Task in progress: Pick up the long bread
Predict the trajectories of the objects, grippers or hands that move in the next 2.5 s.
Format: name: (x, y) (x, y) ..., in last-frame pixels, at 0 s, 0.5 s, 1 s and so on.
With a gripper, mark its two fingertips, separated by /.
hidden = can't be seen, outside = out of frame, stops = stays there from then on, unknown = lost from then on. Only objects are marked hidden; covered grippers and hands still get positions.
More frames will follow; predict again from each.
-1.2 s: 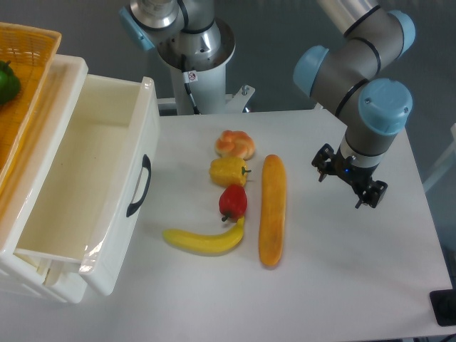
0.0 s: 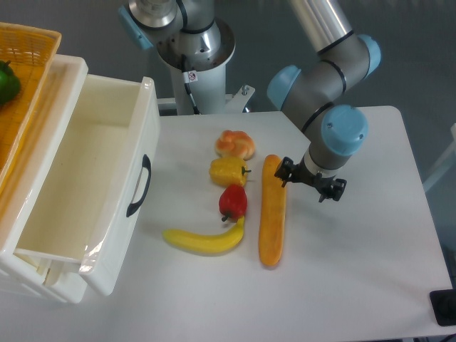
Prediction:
long baguette bread: (272, 210) (272, 210) (272, 210) (291, 219) (309, 229) (319, 234)
black robot gripper: (284, 186)/(321, 201) (269, 190)/(305, 203) (254, 193)/(289, 204) (279, 200)/(305, 208) (303, 206)/(322, 212) (317, 210)/(331, 214)

